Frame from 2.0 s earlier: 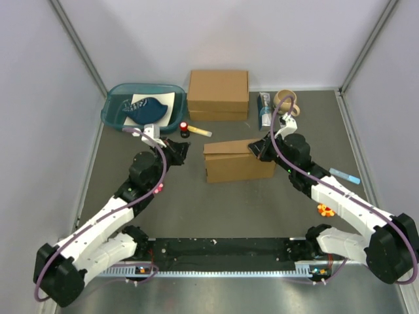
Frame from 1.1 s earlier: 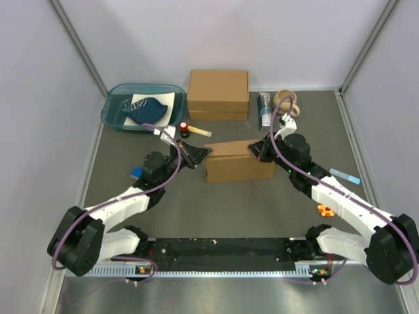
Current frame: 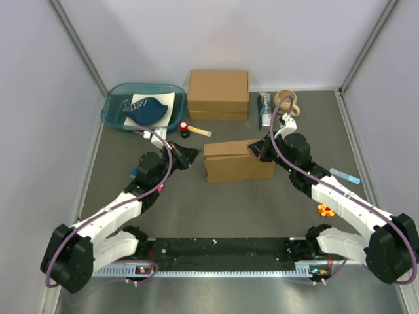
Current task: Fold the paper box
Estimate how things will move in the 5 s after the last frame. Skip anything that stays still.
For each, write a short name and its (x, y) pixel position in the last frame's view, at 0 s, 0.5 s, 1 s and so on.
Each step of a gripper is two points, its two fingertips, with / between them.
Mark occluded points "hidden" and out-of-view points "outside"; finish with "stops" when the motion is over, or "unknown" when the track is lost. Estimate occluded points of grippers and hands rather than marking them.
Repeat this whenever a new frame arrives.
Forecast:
brown cardboard box: (239, 161) (239, 161) (242, 159) (245, 159) (248, 159) (248, 159) (248, 159) (249, 158) (250, 158) (258, 156) (264, 154)
robot's left gripper: (199, 149)/(199, 149) (198, 153)/(198, 153) (205, 155)/(205, 155) (213, 155)/(213, 155) (212, 156)/(212, 156) stops
robot's right gripper: (250, 146)/(250, 146) (249, 146)/(249, 146) (251, 145)/(251, 145) (251, 144)/(251, 144) (251, 144)/(251, 144) (242, 145)/(242, 145) (223, 148)/(223, 148) (213, 142)/(213, 142) (212, 151)/(212, 151) (215, 157)/(215, 157) (224, 149)/(224, 149)

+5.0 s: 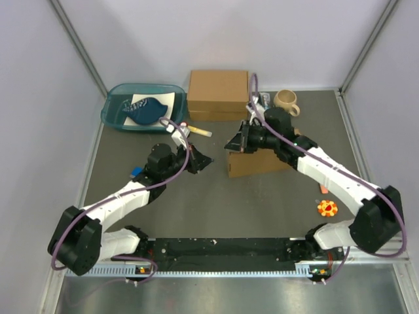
brown cardboard box: (264, 154) (263, 154) (265, 154) (265, 154) (264, 154) (264, 154) (264, 154) (256, 156) (247, 162) stops
robot's left gripper: (213, 159)/(213, 159) (206, 142)/(215, 142) (209, 144)/(221, 142) (206, 142)/(218, 140) (206, 142)/(217, 141) (205, 137)/(218, 136) (206, 146)/(219, 144) (207, 153)/(220, 150) (203, 151)/(217, 149) (204, 155)/(212, 153) (209, 152)/(212, 151)
robot's right gripper: (225, 147)/(225, 147) (280, 124)/(296, 129) (293, 134)/(310, 144) (295, 126)/(295, 126) (292, 136)/(292, 136) (297, 119)/(306, 130) (291, 133)/(304, 146) (282, 138)/(293, 148) (273, 147)/(283, 156) stops

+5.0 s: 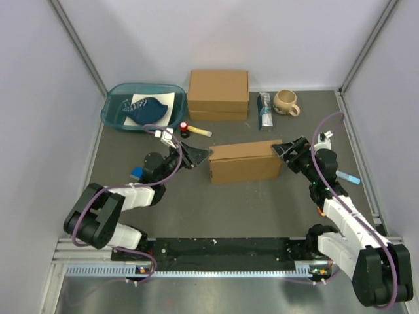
brown cardboard box: (246, 162) (247, 161) (248, 161) (251, 160) (253, 159) (254, 159) (253, 162) (251, 165) (241, 175) (238, 177) (236, 177)
robot's left gripper: (209, 152)/(212, 151) (210, 150)/(212, 149) (210, 150)/(213, 150) (214, 149)/(217, 150) (217, 148)/(220, 149) (217, 148)/(219, 149) (208, 155)/(216, 155) (211, 159)/(215, 160) (185, 177)/(197, 177) (182, 179)/(195, 178) (177, 181)/(190, 180)
robot's right gripper: (273, 146)/(282, 155) (273, 146)/(283, 155) (274, 146)/(283, 155) (276, 145)/(286, 154) (279, 144)/(289, 153) (280, 146)/(290, 154) (278, 150)/(290, 159) (277, 157)/(288, 164) (274, 176)/(290, 184) (275, 174)/(290, 183) (264, 180)/(277, 188)

